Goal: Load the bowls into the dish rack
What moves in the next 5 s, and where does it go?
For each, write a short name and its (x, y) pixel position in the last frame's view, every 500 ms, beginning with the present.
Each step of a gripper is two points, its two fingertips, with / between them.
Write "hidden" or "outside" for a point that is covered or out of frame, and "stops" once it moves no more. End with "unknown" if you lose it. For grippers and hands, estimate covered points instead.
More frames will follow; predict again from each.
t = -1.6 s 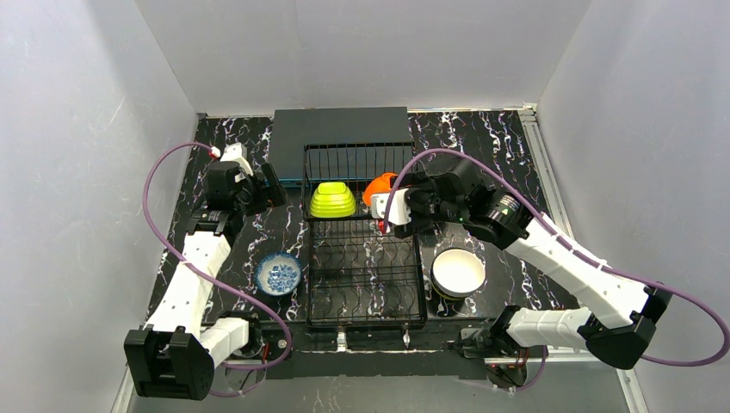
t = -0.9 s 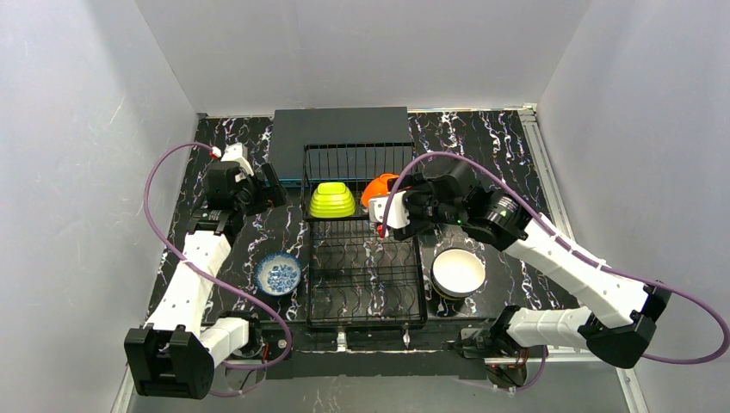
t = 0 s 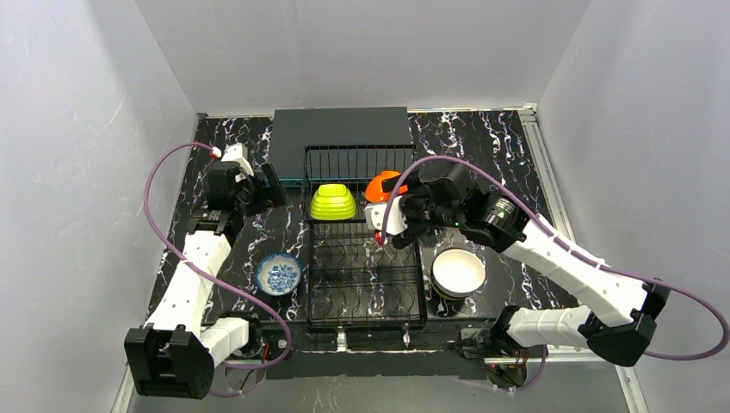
orange bowl: (387, 188) (388, 187) (389, 186) (390, 187) (392, 187) (394, 187) (394, 194) (395, 201) (397, 202) (396, 199) (395, 196)
robot's right gripper: (396, 219)/(390, 183) (388, 234)/(382, 196) (360, 184)/(380, 148) (357, 167)/(386, 144) (375, 164)/(403, 150) (373, 174)/(396, 162) (372, 181)/(391, 170) (370, 187)/(387, 177) (375, 191)/(391, 179) (378, 190)/(396, 178) (391, 205)/(408, 175)

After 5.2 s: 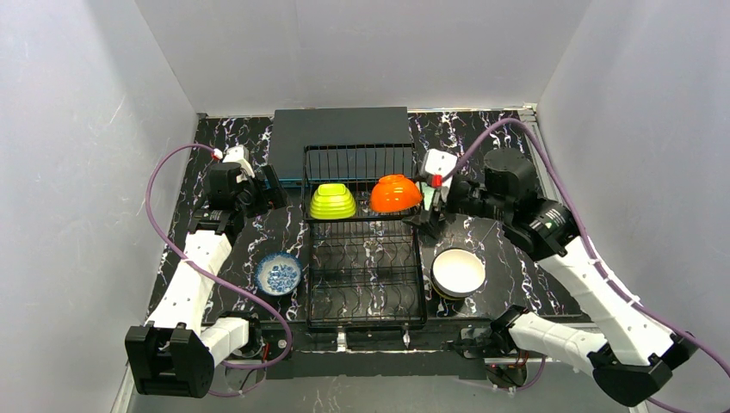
orange bowl: (395, 194) (394, 195) (394, 195) (394, 195) (393, 192) (392, 190) (392, 185) (391, 168) (387, 160) (375, 184) (375, 195)
robot's right gripper: (402, 217)/(413, 179) (399, 223)/(397, 182) (394, 214)/(390, 175) (393, 210)/(390, 182) (388, 205)/(390, 176) (387, 202)/(390, 173) (389, 204)/(391, 174) (392, 194)/(392, 164) (386, 176)/(390, 146) (376, 204)/(378, 173) (379, 214)/(381, 184)

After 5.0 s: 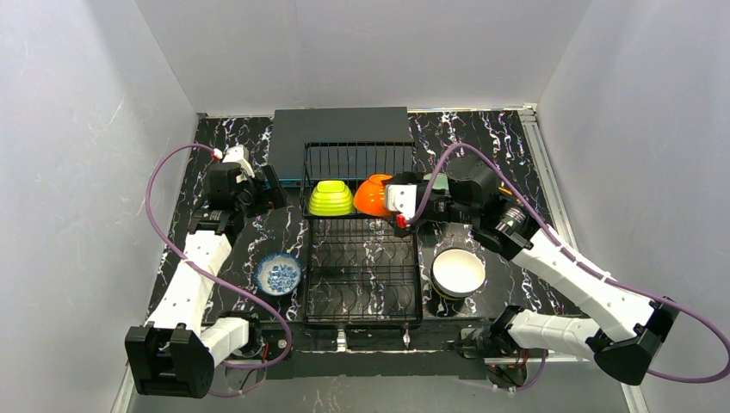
robot's right gripper: (379, 214)/(381, 183) (381, 218)/(383, 188) (383, 220)/(383, 190) (388, 237)/(384, 198) (377, 224)/(381, 183) (352, 164)/(376, 142) (357, 177)/(383, 162) (361, 181)/(376, 171) (362, 183)/(378, 172) (382, 205)/(401, 173) (377, 204)/(396, 171)

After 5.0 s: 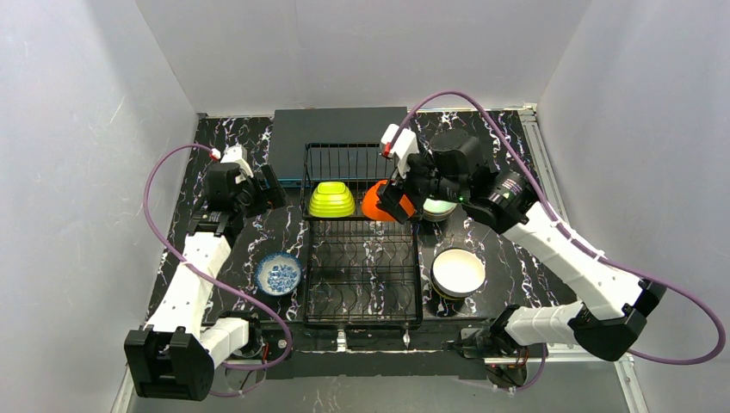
blue and white patterned bowl: (278, 275) (278, 275) (278, 275) (278, 277) (281, 265) (267, 231) (266, 206) (285, 179) (316, 168) (341, 174) (357, 179)
robot's left gripper: (252, 203)/(284, 193) (250, 229)/(279, 210) (254, 299)/(274, 267) (269, 302)/(272, 295) (272, 285)/(273, 283) (255, 246)/(256, 245) (258, 216)/(259, 215) (266, 187)/(267, 185) (311, 177)/(313, 176) (325, 179)/(327, 179) (335, 190)/(342, 189)
robot's right gripper: (377, 204)/(396, 171) (382, 202)/(405, 171) (382, 207)/(404, 180) (384, 213)/(405, 185) (379, 220)/(399, 194) (368, 219)/(386, 194) (355, 219)/(369, 197) (349, 213)/(361, 193) (345, 195)/(362, 179) (348, 179)/(365, 169) (365, 173)/(367, 173)

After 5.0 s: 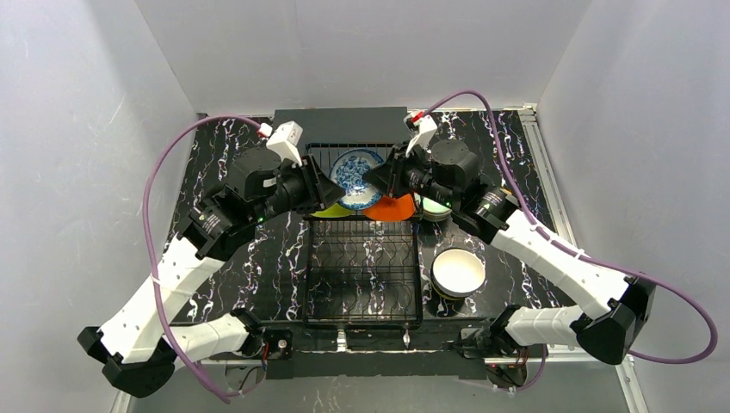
blue and white patterned bowl: (358, 179) (362, 196) (364, 208) (365, 208) (365, 204) (361, 204) (352, 206) (353, 204) stops
robot's left gripper: (334, 190)/(343, 189) (319, 187)/(346, 185) (330, 200)/(352, 204) (336, 206)/(355, 208) (334, 201)/(349, 201) (342, 202)/(348, 202) (332, 209)/(334, 210) (346, 200)/(348, 200) (349, 194)/(351, 194) (344, 194)/(347, 195) (341, 195)/(343, 195)
robot's right gripper: (365, 174)/(368, 173) (366, 186)/(368, 184) (363, 196)/(364, 194) (364, 196)/(366, 194) (367, 195)/(369, 193) (368, 196)/(370, 195) (363, 195)/(379, 179) (365, 202)/(372, 186) (361, 203)/(365, 194) (359, 203)/(364, 196) (360, 209)/(362, 199)

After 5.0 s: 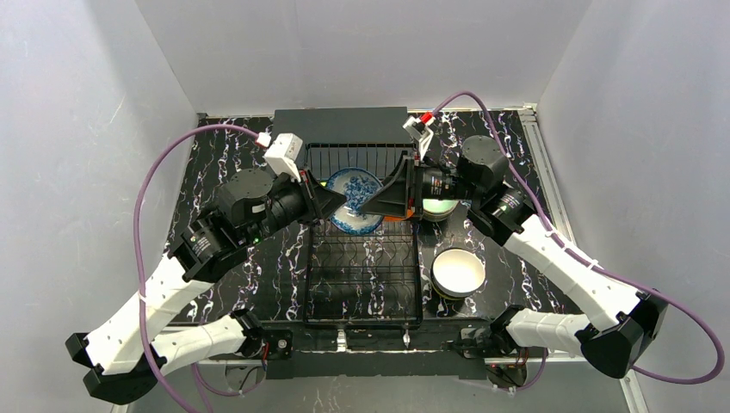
blue and white patterned bowl: (355, 201) (360, 204) (370, 209) (376, 211) (374, 210) (352, 213) (352, 211) (355, 213) (357, 219) (364, 236) (372, 254)
robot's left gripper: (341, 195)/(343, 195) (334, 195)/(346, 196) (319, 199)/(346, 203) (332, 205)/(355, 209) (356, 206)/(359, 206) (334, 209)/(337, 209) (339, 206)/(341, 206) (341, 205)/(343, 205) (333, 205)/(347, 205) (311, 223)/(338, 224) (295, 268)/(323, 263)
robot's right gripper: (360, 207)/(363, 199) (361, 210)/(365, 201) (365, 212)/(372, 204) (368, 212)/(374, 206) (370, 208)/(377, 203) (372, 215)/(382, 200) (365, 218)/(371, 207) (364, 213)/(368, 206) (365, 221)/(371, 212) (372, 233)/(378, 222) (389, 268)/(395, 256)

